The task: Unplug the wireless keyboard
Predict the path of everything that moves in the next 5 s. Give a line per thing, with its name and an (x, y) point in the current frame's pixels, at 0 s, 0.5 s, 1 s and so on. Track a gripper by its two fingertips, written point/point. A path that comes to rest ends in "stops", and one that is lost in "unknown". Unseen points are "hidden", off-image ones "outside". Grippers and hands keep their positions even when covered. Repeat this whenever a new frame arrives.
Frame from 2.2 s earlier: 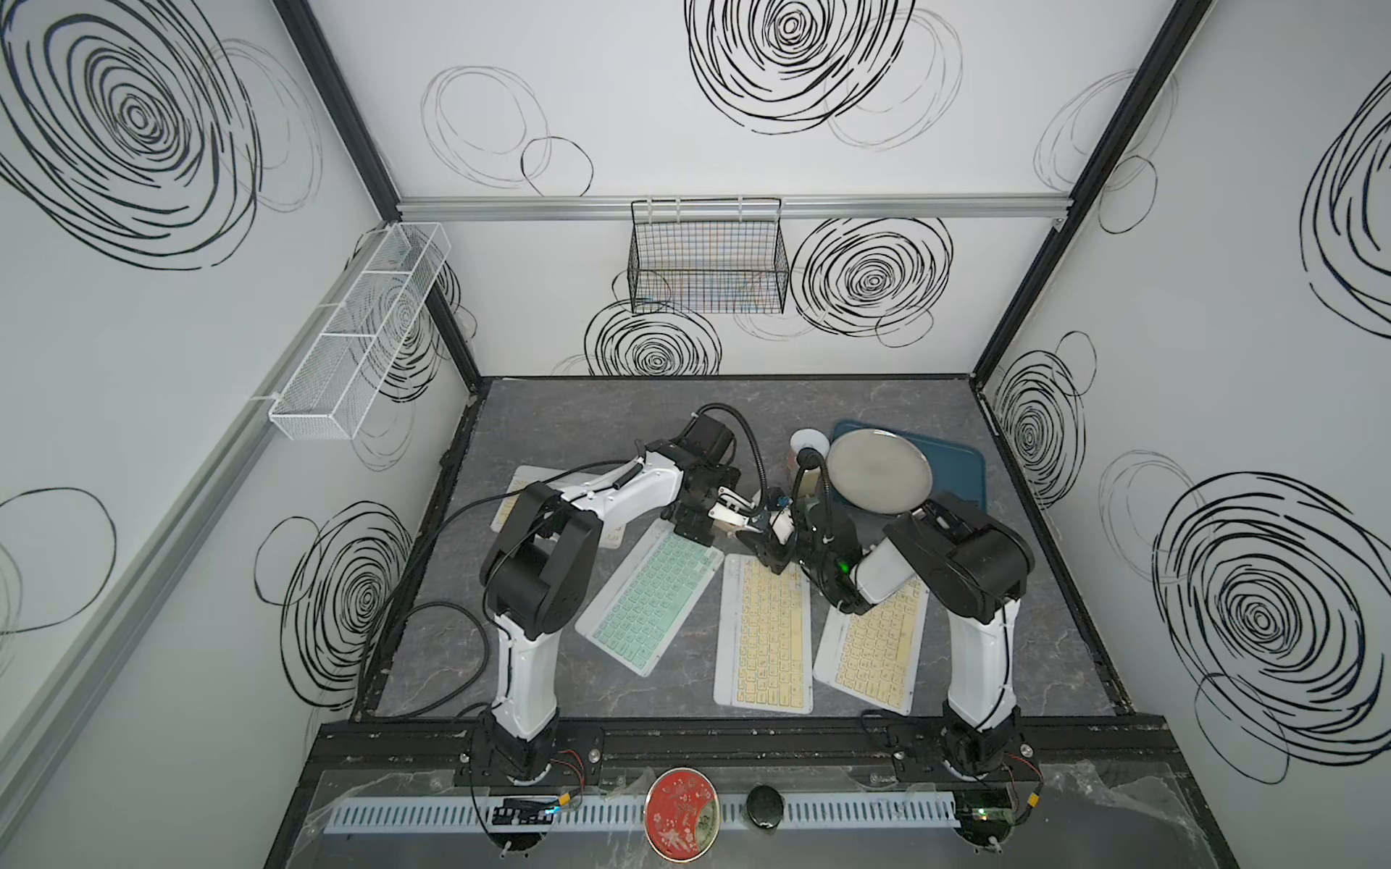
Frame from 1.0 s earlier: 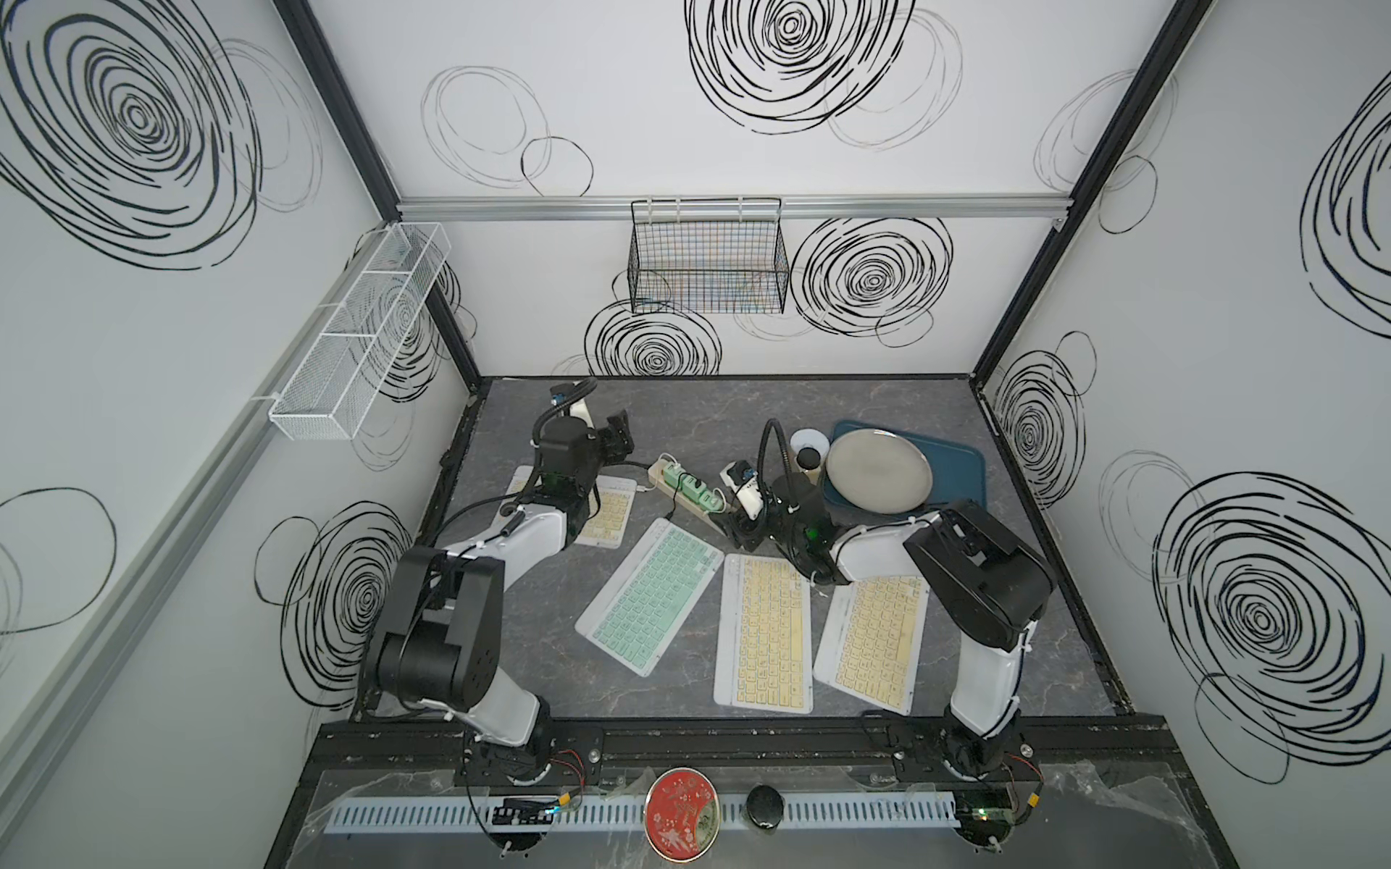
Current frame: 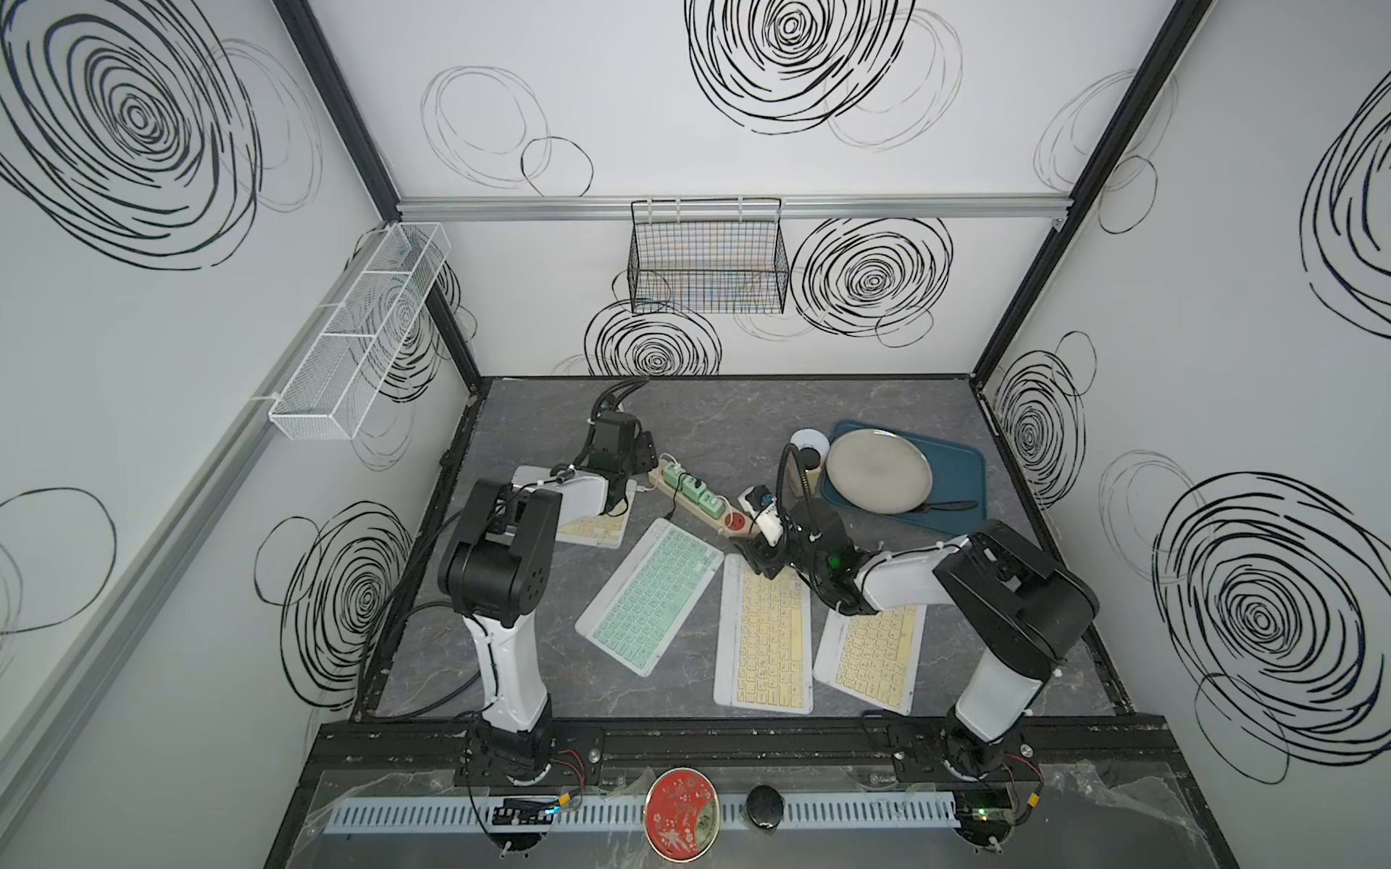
robot's left gripper: (614, 448)/(649, 441) (621, 445)/(657, 441) (608, 448)/(643, 440) (624, 456)/(661, 450) (626, 466)/(662, 459) (629, 480)/(661, 468) stops
robot's right gripper: (731, 541)/(751, 519) (713, 527)/(733, 504) (701, 509)/(718, 492) (702, 506)/(712, 495) (704, 503)/(713, 495) (703, 504)/(712, 495) (707, 503)/(715, 496) (692, 507)/(701, 498) (691, 511)/(700, 503) (696, 505)/(706, 497) (703, 498)/(712, 489)

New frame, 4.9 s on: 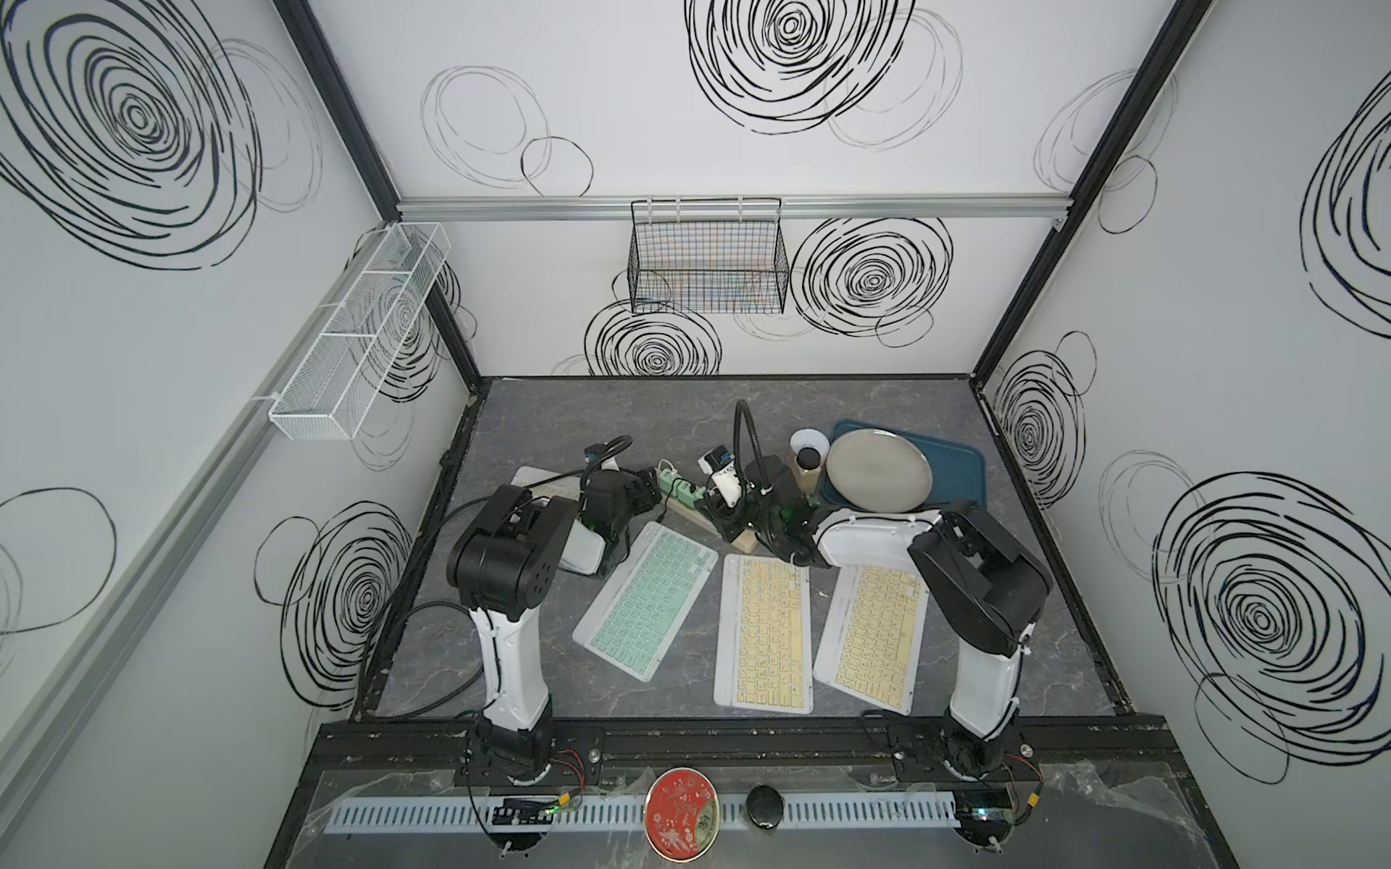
green charger with white cable: (713, 502) hidden hidden hidden hidden (780, 543) hidden hidden hidden hidden hidden
robot's left gripper: (627, 483)/(656, 471) (623, 481)/(660, 467) (617, 486)/(658, 471) (603, 492)/(645, 476) (600, 499)/(643, 483) (598, 498)/(642, 482) (588, 496)/(634, 480) (595, 503)/(642, 492) (580, 525)/(626, 507) (563, 528)/(608, 506) (546, 544)/(588, 521)
robot's right gripper: (698, 503)/(707, 495) (766, 488)/(777, 485) (768, 497)/(780, 494) (775, 512)/(788, 508) (773, 512)/(787, 508) (777, 513)/(809, 505) (766, 527)/(797, 516) (717, 526)/(746, 511) (728, 534)/(758, 517) (730, 528)/(758, 513) (691, 542)/(720, 532)

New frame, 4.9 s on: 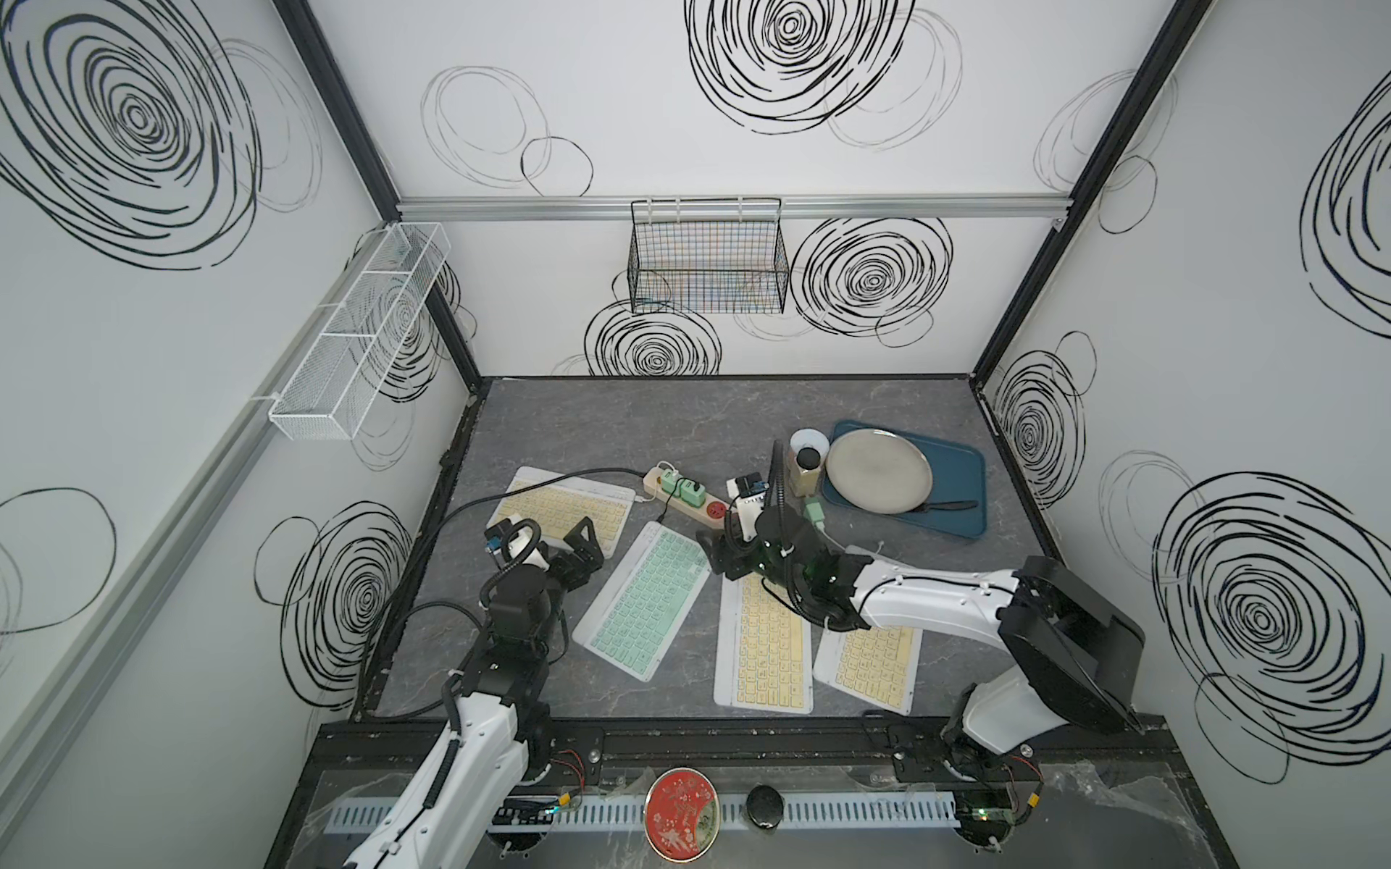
robot's left gripper: (545, 544)/(587, 521) (551, 554)/(595, 532) (567, 553)/(614, 536) (570, 560)/(618, 543) (571, 560)/(618, 544) (570, 560)/(618, 543) (567, 554)/(616, 538) (582, 560)/(630, 546) (605, 553)/(646, 544) (623, 548)/(652, 543) (635, 549)/(656, 546)
robot's right gripper: (699, 533)/(729, 523) (657, 536)/(685, 529) (668, 519)/(691, 516) (653, 511)/(675, 510) (643, 508)/(665, 507) (648, 507)/(657, 506) (653, 507)/(653, 507) (646, 502)/(647, 502) (643, 496)/(643, 496) stops

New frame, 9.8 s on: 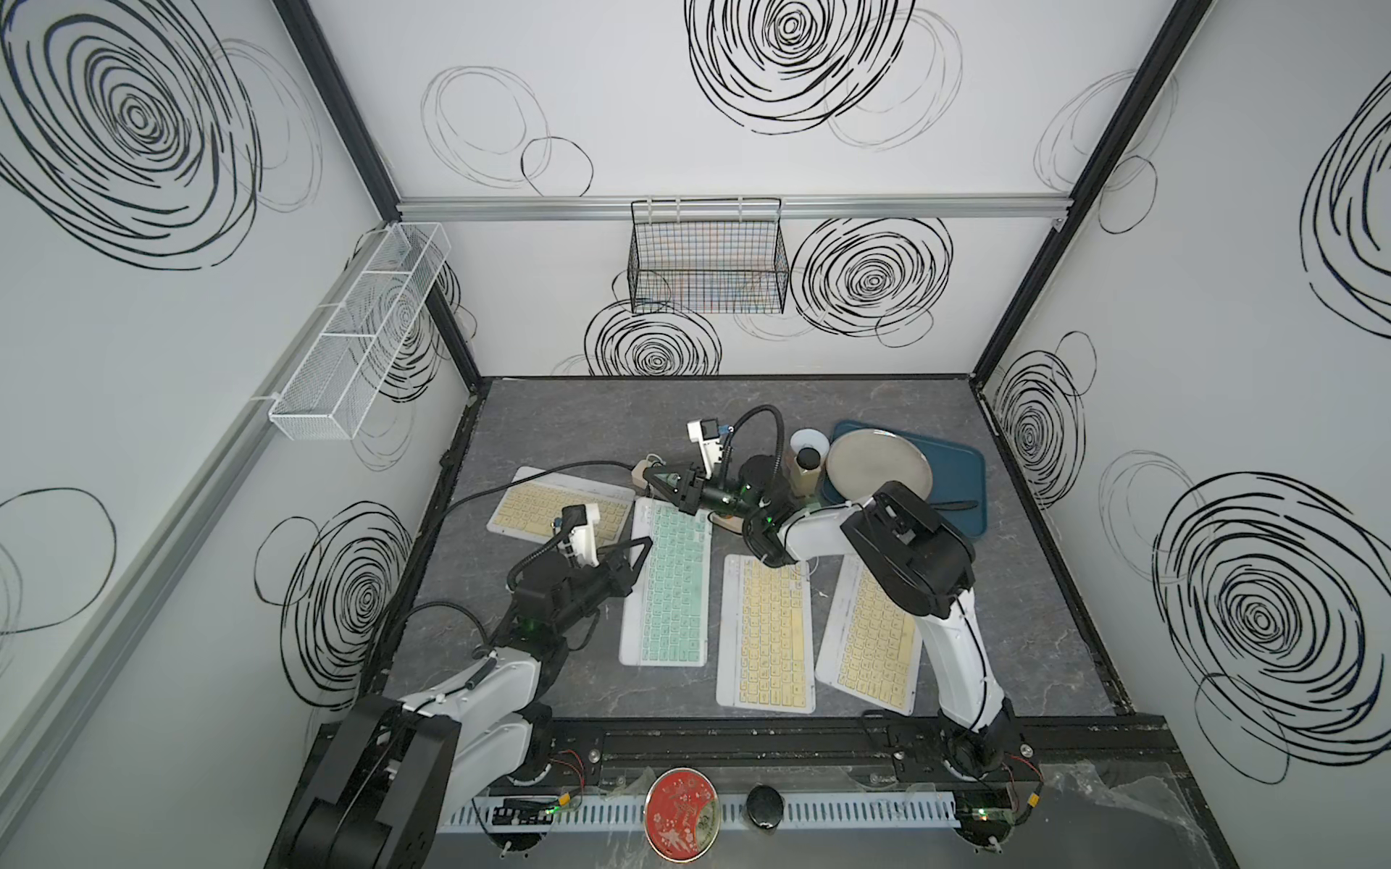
mint green keyboard: (665, 582) (665, 580) (665, 580) (663, 606) (663, 610) (663, 610) (665, 615) stops
robot's left gripper: (648, 541)/(651, 541) (647, 540)/(649, 540) (646, 540)/(649, 540) (648, 565)/(650, 564) (644, 565)/(647, 565) (650, 562)/(653, 561) (628, 578)/(643, 573) (618, 560)/(640, 554) (588, 515)/(613, 506) (629, 475)/(660, 475) (602, 471)/(630, 464)
robot's right gripper: (643, 474)/(644, 473) (645, 468)/(646, 468) (646, 467)/(646, 467) (657, 443)/(658, 443) (642, 467)/(647, 466) (653, 481)/(665, 477) (665, 488)/(679, 484) (686, 484)/(704, 476) (700, 481)/(719, 468) (712, 500)/(734, 483) (714, 520)/(734, 499)

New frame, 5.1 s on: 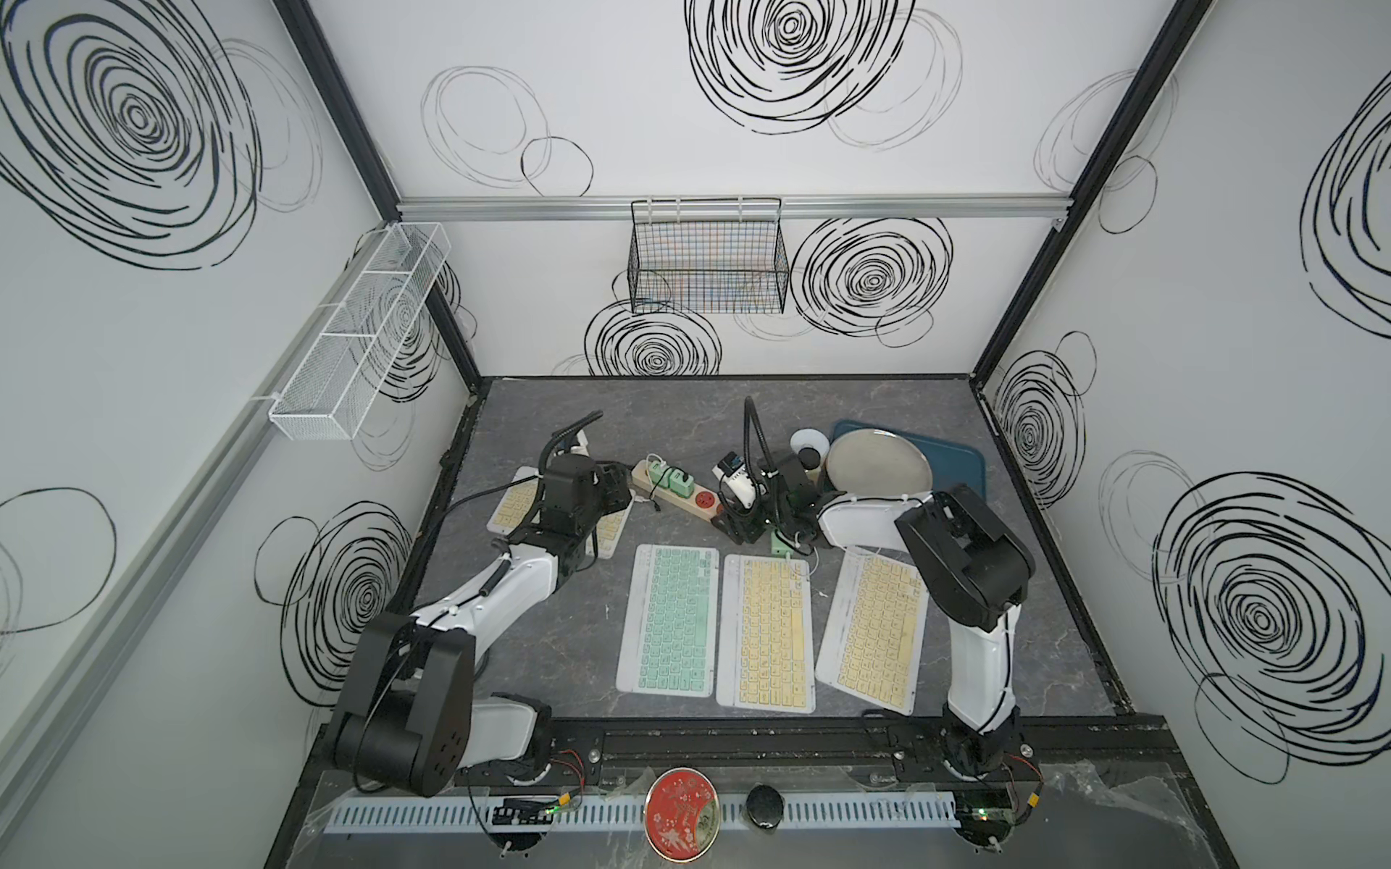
short black charging cable: (656, 489) (656, 489) (669, 506) stops
robot's left gripper: (599, 477)/(625, 469) (601, 482)/(626, 473) (608, 487)/(631, 479) (625, 485)/(639, 480) (637, 468)/(650, 464) (657, 474)/(667, 470) stops
robot's right gripper: (712, 523)/(732, 502) (697, 514)/(710, 498) (712, 532)/(724, 515) (700, 522)/(716, 500) (689, 510)/(701, 494) stops

